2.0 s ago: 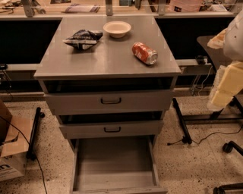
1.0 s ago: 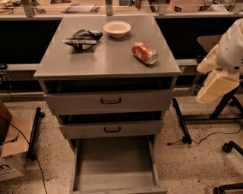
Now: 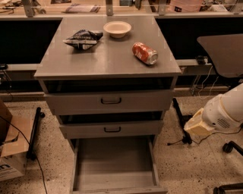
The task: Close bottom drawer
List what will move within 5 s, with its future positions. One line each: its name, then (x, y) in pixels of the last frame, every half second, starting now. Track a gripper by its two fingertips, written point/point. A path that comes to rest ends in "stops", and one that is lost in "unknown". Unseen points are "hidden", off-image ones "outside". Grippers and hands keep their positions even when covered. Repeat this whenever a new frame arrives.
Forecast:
white robot gripper with yellow fingers: (185, 130)/(186, 126) (179, 136)/(180, 133) (168, 146)/(169, 144) (153, 162)/(154, 160) (147, 169)/(148, 166) (145, 171)/(146, 169) (142, 179)/(142, 177) (141, 188)/(142, 186) (139, 192)/(141, 192) stops

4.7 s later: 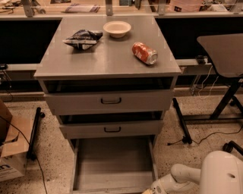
grey bottom drawer with black handle: (115, 166) (115, 166) (115, 165) (114, 164) (114, 164) (114, 163) (114, 162) (114, 161) (114, 160) stops
white robot gripper with yellow fingers: (140, 192)/(141, 192) (139, 192)/(140, 192) (138, 192)/(139, 192) (137, 192)/(138, 190) (136, 191)/(137, 189) (136, 190)/(137, 188) (135, 189)/(136, 186) (134, 187)/(135, 185) (134, 185)/(135, 183) (133, 183)/(134, 181) (132, 182)/(133, 180)

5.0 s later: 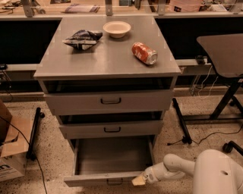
grey bottom drawer with black handle: (114, 158) (114, 157) (114, 156) (114, 154) (114, 154) (114, 153) (114, 152) (113, 151) (113, 150) (113, 149) (113, 148)
white robot gripper with yellow fingers: (132, 182)/(133, 180) (132, 181)/(133, 179) (131, 178)/(132, 177) (130, 177)/(131, 175) (130, 176)/(131, 174) (130, 175)/(131, 173) (129, 173)/(130, 171) (128, 171)/(129, 169) (127, 169)/(128, 167) (126, 166)/(127, 164) (125, 165)/(126, 163)

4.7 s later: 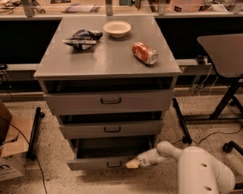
white robot gripper with yellow fingers: (126, 166)/(127, 164) (125, 165)/(126, 163) (123, 164)/(124, 161) (121, 163)/(122, 161) (119, 163)/(120, 160) (116, 164)/(117, 160) (116, 169)/(118, 156) (115, 167)/(117, 156) (115, 164)/(117, 157) (120, 168)/(121, 163) (125, 172)/(125, 169)

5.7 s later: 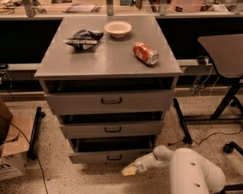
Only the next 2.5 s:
white robot gripper with yellow fingers: (122, 174)/(123, 172) (119, 170)/(120, 167) (120, 163)/(120, 161) (120, 159)/(121, 157) stops

